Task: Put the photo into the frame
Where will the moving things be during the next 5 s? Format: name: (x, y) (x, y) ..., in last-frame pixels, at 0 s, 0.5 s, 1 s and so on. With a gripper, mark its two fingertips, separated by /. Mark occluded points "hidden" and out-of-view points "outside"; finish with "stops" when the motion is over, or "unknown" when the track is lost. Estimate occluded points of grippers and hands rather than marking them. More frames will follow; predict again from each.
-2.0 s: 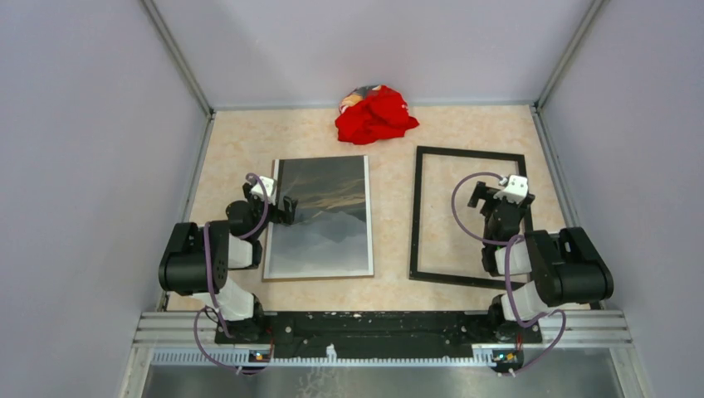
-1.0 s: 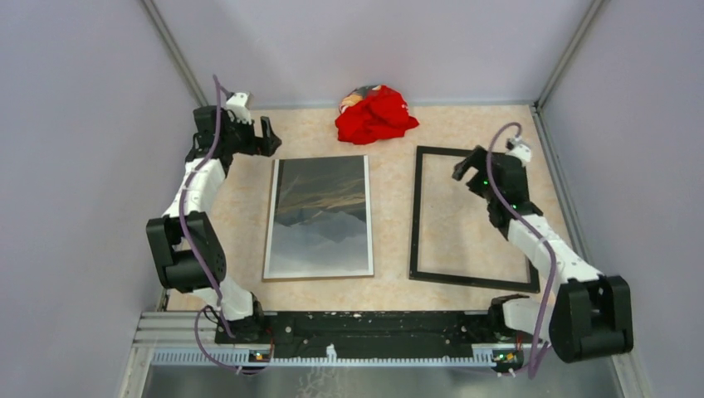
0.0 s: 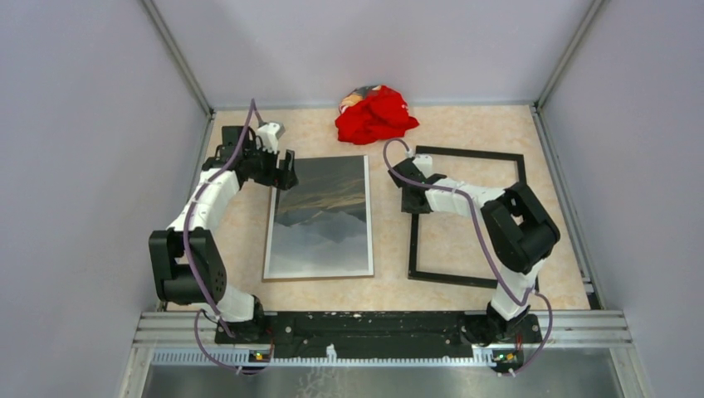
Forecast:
wooden picture frame: (470, 218) (456, 209) (425, 190) (395, 184) (405, 183) (420, 184) (449, 185) (460, 187) (468, 187) (470, 190) (455, 192)
robot's left gripper: (272, 174)/(296, 181) (286, 180)/(310, 191) (291, 178)/(314, 189) (298, 176)/(319, 188) (301, 176)/(323, 188) (311, 174)/(333, 188) (320, 174)/(341, 188) stops
robot's right gripper: (411, 207)/(420, 207) (408, 204)/(412, 204) (382, 166)/(386, 168) (360, 148)/(361, 151) (388, 143)/(388, 146) (428, 137)/(427, 150) (447, 136)/(456, 150) (455, 152)/(467, 162) (471, 157)/(489, 166) (490, 159)/(500, 163) (488, 168)/(494, 170)

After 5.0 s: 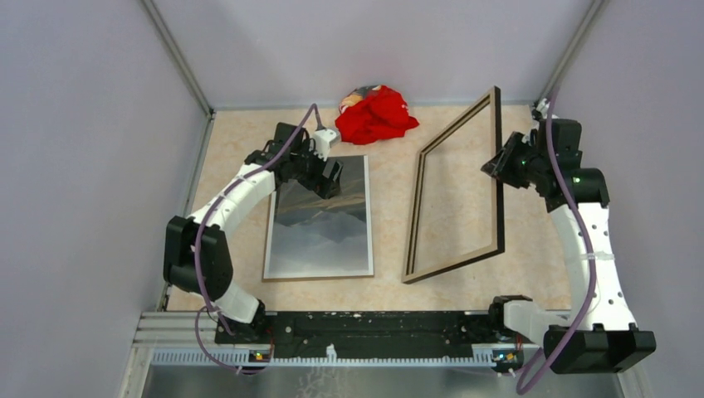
wooden picture frame: (454, 192) (430, 197) (408, 199) (415, 209) (420, 213) (420, 213) (420, 213) (423, 214) (438, 220) stops
landscape photo on backing board: (319, 217) (319, 217) (303, 213) stops
clear plastic sheet: (319, 217) (319, 217) (303, 213) stops
robot's left gripper: (320, 177)/(340, 192) (315, 176)/(336, 191) (313, 174)/(334, 190) (313, 176)/(334, 192) (312, 178)/(333, 194) (310, 178)/(330, 194) (263, 171)/(287, 179) (233, 175)/(258, 182) (214, 173)/(242, 182) stops
robot's right gripper: (485, 169)/(491, 171) (463, 176)/(468, 178) (451, 190)/(456, 192) (469, 215)/(475, 217) (476, 223)/(481, 223) (469, 205)/(495, 208) (372, 186)/(396, 186) (368, 194)/(381, 194) (384, 204)/(395, 204) stops

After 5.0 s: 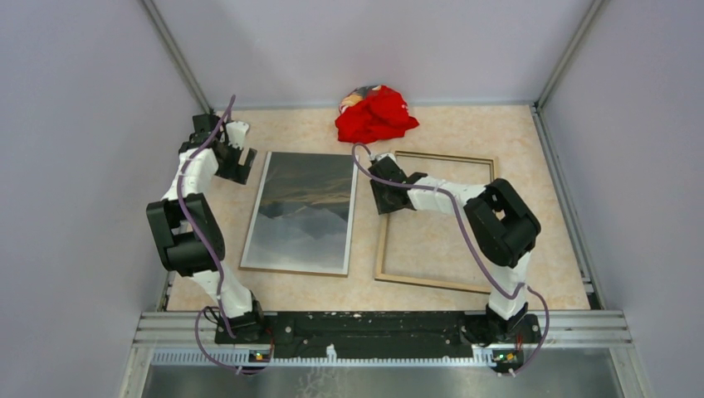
robot's left gripper: (216, 171)/(243, 180) (217, 171)/(244, 180) (218, 173)/(245, 182) (215, 170)/(242, 179) (222, 182)/(248, 190) (225, 183)/(252, 189) (230, 183)/(256, 190) stops
robot's right gripper: (382, 208)/(390, 206) (381, 210)/(389, 207) (377, 213)/(391, 206) (350, 183)/(380, 174) (338, 185)/(365, 182) (339, 194)/(365, 196) (331, 189)/(355, 195) (333, 191)/(354, 196) (330, 187)/(353, 189) (333, 195)/(353, 198) (324, 175)/(334, 185)

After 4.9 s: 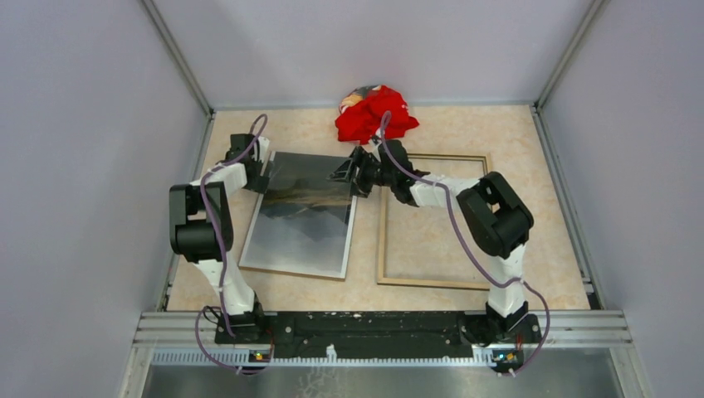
wooden picture frame: (439, 220) (439, 220) (439, 220) (439, 220) (439, 220) (438, 220) (421, 217) (408, 215) stops
landscape photo on backing board: (303, 215) (305, 216) (307, 217) (308, 217) (308, 217) (308, 217) (297, 218) (288, 219) stops
clear plastic sheet: (303, 213) (306, 213) (338, 199) (407, 200) (462, 207) (468, 207) (458, 205) (439, 202) (416, 200) (397, 199) (402, 209)
robot's left gripper: (234, 182)/(259, 189) (236, 182)/(261, 189) (231, 169)/(258, 178) (328, 165)/(349, 183) (372, 194)/(391, 209) (368, 198)/(387, 213) (357, 197)/(374, 210) (338, 197)/(356, 211) (320, 157)/(343, 169) (296, 175)/(320, 187) (298, 178)/(321, 190)
robot's right gripper: (327, 178)/(338, 188) (328, 185)/(331, 188) (337, 159)/(337, 159) (456, 137)/(456, 137) (488, 174)/(488, 174) (490, 172)/(490, 172) (480, 169)/(480, 169) (459, 160)/(459, 161) (444, 142)/(444, 142) (415, 148)/(415, 148) (426, 172)/(426, 172)

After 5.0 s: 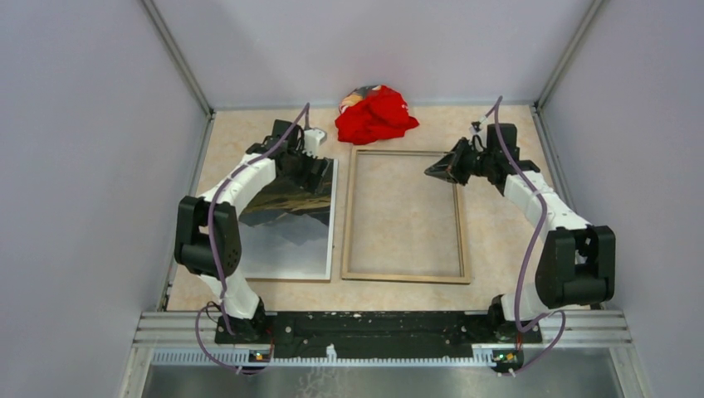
robot's left gripper: (297, 178)/(321, 190) (321, 191)/(339, 203) (330, 201)/(343, 209) (332, 202)/(343, 209) (337, 204)/(342, 208) (339, 203)/(344, 206) (339, 203)/(344, 207) (339, 204)/(344, 207) (340, 204)/(344, 207) (341, 207)/(344, 208) (342, 210)/(344, 211)

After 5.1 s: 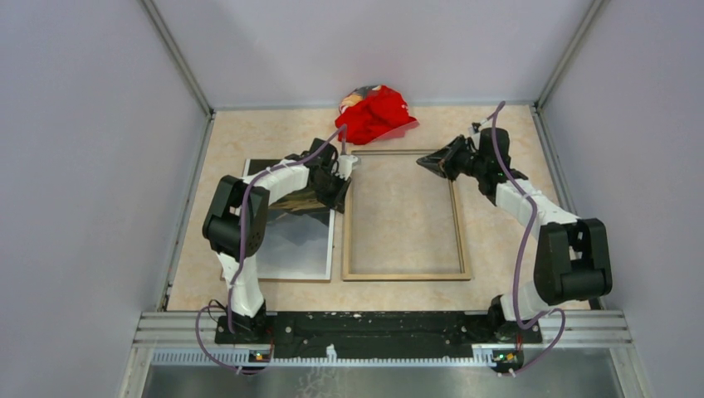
robot's right gripper: (418, 161)/(418, 161) (415, 159)/(415, 159) (411, 156)/(411, 156) (414, 159)/(414, 159) (415, 160)/(415, 161) (420, 162)/(421, 162) (418, 163)/(430, 175) (413, 166)/(435, 181) (420, 173)/(446, 185) (424, 180)/(452, 192) (428, 184)/(456, 195)

